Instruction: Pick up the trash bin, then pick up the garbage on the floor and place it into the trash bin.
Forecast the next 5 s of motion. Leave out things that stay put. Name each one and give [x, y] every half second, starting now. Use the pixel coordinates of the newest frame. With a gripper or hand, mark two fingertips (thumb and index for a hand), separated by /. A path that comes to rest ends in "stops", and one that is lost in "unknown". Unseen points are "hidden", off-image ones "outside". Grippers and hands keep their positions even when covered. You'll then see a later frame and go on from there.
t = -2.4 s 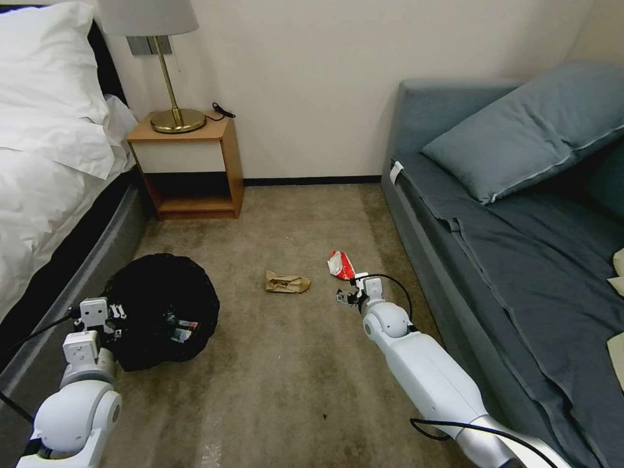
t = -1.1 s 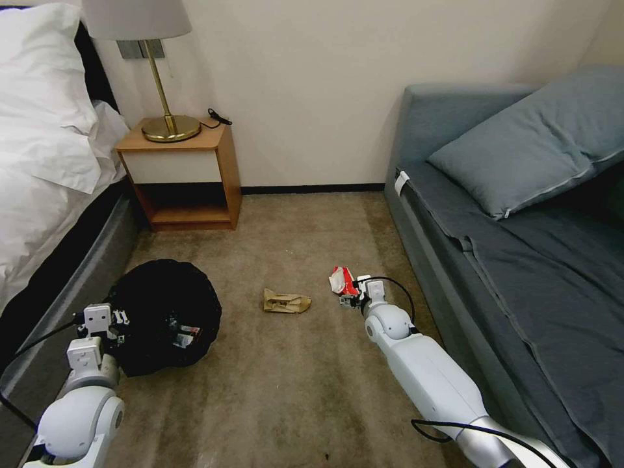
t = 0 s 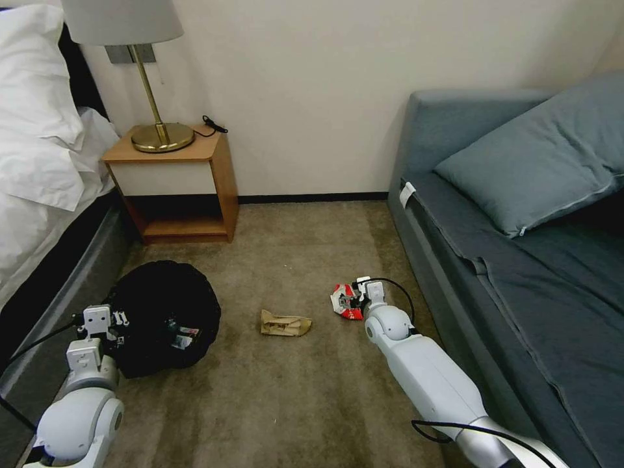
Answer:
trash bin with black liner: [163, 318] [163, 320] [163, 321] [164, 321] [163, 322] [161, 325] [160, 330] [159, 334] [158, 335] stops
crumpled brown paper bag: [285, 324] [285, 337] [285, 352] [284, 367] [283, 380] [284, 387] stops
red and white paper wrapper: [347, 302] [350, 314] [352, 327] [353, 339] [355, 350] [356, 357] stops
left robot hand: [128, 324]/[119, 338] [128, 325]/[119, 340] [128, 326]/[120, 340] [129, 327]/[120, 341] [128, 328]/[119, 343] [127, 331]/[118, 345] [127, 336]/[119, 351] [127, 340]/[119, 355] [125, 342]/[117, 356] stops
right robot hand: [341, 294]/[340, 303] [341, 294]/[340, 304] [342, 295]/[341, 304] [341, 297]/[340, 306] [331, 297]/[332, 307] [316, 307]/[319, 318] [305, 340]/[313, 351] [291, 371]/[302, 382] [277, 394]/[288, 404] [273, 402]/[282, 412] [274, 401]/[282, 412]
robot's left gripper: [113, 302]/[116, 302] [113, 304]/[116, 304] [114, 305]/[116, 304] [114, 306]/[117, 306] [113, 307]/[116, 307] [111, 309]/[113, 309] [110, 315]/[113, 314] [110, 320]/[113, 320] [107, 321]/[110, 321] [105, 323]/[108, 323] [100, 324]/[103, 324]
robot's right gripper: [372, 289]/[342, 295] [372, 290]/[342, 295] [372, 290]/[343, 296] [371, 290]/[342, 296] [364, 290]/[336, 298] [334, 284]/[308, 299] [321, 311]/[299, 335] [312, 342]/[293, 373] [291, 360]/[276, 395] [288, 367]/[274, 402] [286, 372]/[274, 404]

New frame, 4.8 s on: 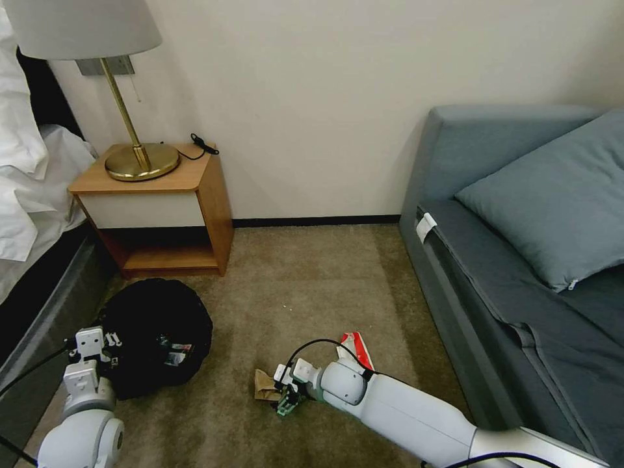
trash bin with black liner: [154, 337] [153, 336] [151, 335] [150, 335] [151, 338] [159, 335] [165, 333] [170, 331] [175, 330] stops
crumpled brown paper bag: [284, 387] [284, 386] [284, 384] [286, 381] [294, 367] [311, 335] [267, 317] [224, 298] [188, 290] [184, 324] [181, 351]
left robot hand: [121, 344]/[113, 359] [119, 343]/[112, 357] [117, 341]/[110, 356] [116, 341]/[109, 356] [118, 344]/[110, 359] [128, 341]/[120, 356] [134, 338]/[126, 353] [140, 336]/[132, 350] [144, 334]/[138, 348] stops
right robot hand: [272, 404]/[280, 414] [276, 397]/[284, 407] [280, 390]/[289, 400] [285, 382]/[294, 392] [294, 368]/[302, 377] [312, 335]/[320, 344] [269, 316]/[278, 325] [226, 297]/[237, 306] [191, 285]/[202, 295] [188, 303]/[194, 319] [196, 315]/[199, 332]
robot's left gripper: [103, 324]/[105, 324] [99, 321]/[102, 321] [98, 320]/[101, 319] [98, 322]/[101, 321] [100, 325]/[102, 324] [111, 321]/[113, 320] [119, 318]/[121, 318] [125, 315]/[127, 314] [127, 313]/[130, 313] stops
robot's right gripper: [287, 369]/[273, 404] [283, 380]/[276, 400] [282, 388]/[281, 388] [286, 378]/[286, 379] [297, 365]/[297, 365] [315, 331]/[315, 331] [288, 273]/[288, 273] [215, 254]/[215, 254] [192, 288]/[192, 289] [181, 308]/[176, 314] [216, 293]/[196, 315]

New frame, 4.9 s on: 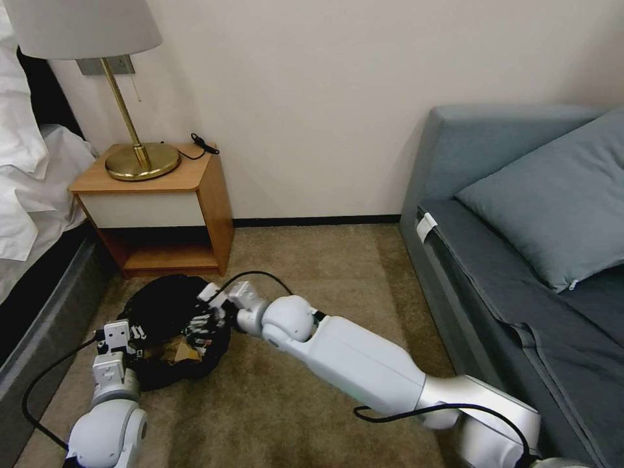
trash bin with black liner: [175, 331] [180, 333] [184, 333] [186, 334] [189, 336] stops
red and white paper wrapper: hidden hidden [356, 357] [356, 357] [356, 357] [356, 357] [357, 357] [361, 357] [364, 357] [366, 352] [364, 331]
left robot hand: [145, 337]/[138, 352] [151, 339]/[144, 353] [155, 339]/[148, 354] [158, 341]/[151, 355] [160, 342]/[153, 357] [161, 344]/[153, 359] [162, 344]/[154, 359] stops
right robot hand: [185, 318]/[187, 337] [242, 312]/[248, 322] [303, 332]/[306, 342] [327, 342]/[329, 352] [339, 347]/[338, 358] [342, 352]/[340, 364] [346, 355]/[344, 367] [350, 356]/[350, 365] [355, 356]/[355, 364] [357, 351]/[357, 360] [355, 330]/[357, 340]
robot's left gripper: [129, 317]/[131, 317] [134, 319]/[137, 319] [139, 319]/[141, 319] [140, 319]/[143, 319] [145, 321]/[148, 321] [145, 323]/[147, 323] [146, 324]/[149, 324] stops
robot's right gripper: [201, 299]/[184, 319] [276, 287]/[249, 310] [331, 313]/[304, 332] [359, 324]/[333, 343] [363, 333]/[337, 350] [370, 339]/[345, 356] [370, 347]/[345, 362] [365, 353]/[352, 360] [361, 357]/[360, 357] [362, 354]/[362, 354] [361, 333]/[361, 333]

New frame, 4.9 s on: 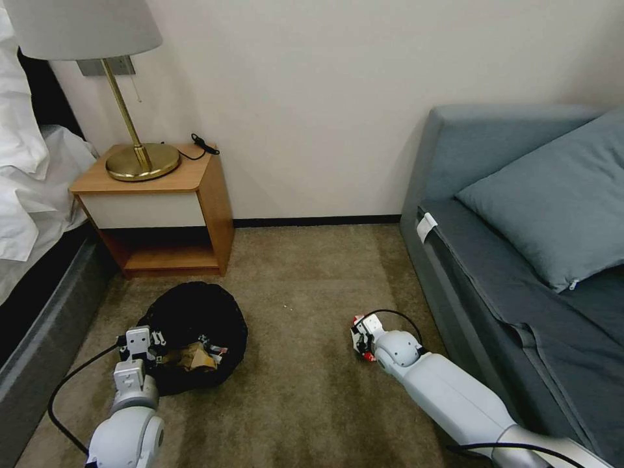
trash bin with black liner: [191, 337] [195, 337] [196, 337] [197, 335] [198, 332] [199, 331] [199, 332] [199, 332] [200, 320] [194, 323] [191, 325]
crumpled brown paper bag: [190, 357] [193, 357] [194, 357] [196, 354] [198, 352] [200, 350] [200, 351] [200, 352] [208, 338] [207, 331] [205, 329]
red and white paper wrapper: [366, 338] [358, 303] [329, 279] [277, 280] [235, 303] [211, 320] [207, 326] [199, 338] [199, 325] [194, 325] [191, 326]
left robot hand: [165, 343]/[157, 358] [172, 343]/[164, 358] [172, 342]/[164, 357] [171, 340]/[163, 355] [172, 337]/[164, 353] [173, 336]/[166, 351] [172, 337]/[165, 352] [172, 337]/[165, 353] [164, 326]/[160, 341] [155, 332]/[153, 345] [155, 327]/[152, 334]
right robot hand: [357, 337]/[358, 347] [349, 299]/[352, 312] [321, 280]/[329, 290] [269, 282]/[280, 291] [226, 305]/[238, 313] [200, 325]/[213, 331] [197, 328]/[210, 335] [195, 325]/[207, 335] [220, 298]/[228, 308] [233, 296]/[241, 307] [244, 292]/[251, 304]
robot's left gripper: [150, 323]/[153, 323] [159, 323]/[161, 323] [158, 322]/[160, 321] [157, 318]/[159, 318] [160, 314]/[162, 314] [160, 314]/[162, 314] [158, 316]/[160, 316] [159, 317]/[161, 316] [151, 313]/[153, 312] [145, 330]/[147, 329] [136, 337]/[147, 328]
robot's right gripper: [362, 338]/[362, 338] [352, 301]/[351, 301] [317, 281]/[317, 281] [266, 282]/[266, 282] [206, 312]/[206, 312] [204, 328]/[204, 328] [213, 322]/[200, 334] [225, 306]/[196, 333] [248, 267]/[217, 289] [262, 270]/[231, 292] [260, 277]/[229, 299]

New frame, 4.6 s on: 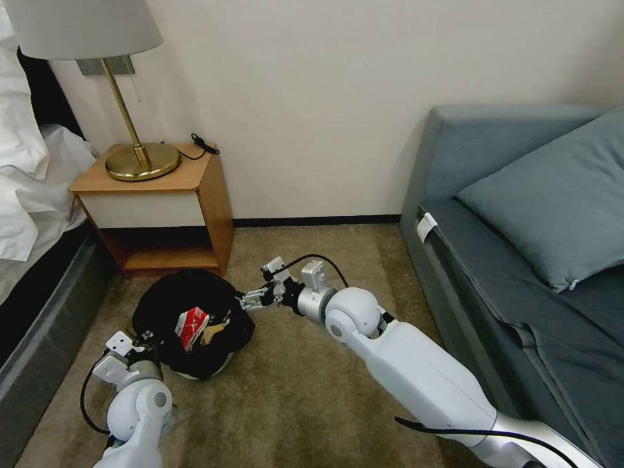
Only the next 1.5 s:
left robot hand: [153, 334]/[151, 347] [155, 325]/[152, 331] [158, 316]/[153, 315] [160, 306]/[154, 299]
right robot hand: [235, 297]/[243, 308] [246, 291]/[253, 304] [257, 285]/[264, 299] [268, 279]/[274, 294]
robot's left gripper: [144, 333]/[146, 332] [128, 336]/[143, 324] [99, 333]/[139, 309] [100, 297]/[151, 288]
robot's right gripper: [262, 271]/[231, 294] [260, 277]/[229, 299] [263, 273]/[231, 295] [301, 268]/[267, 280]

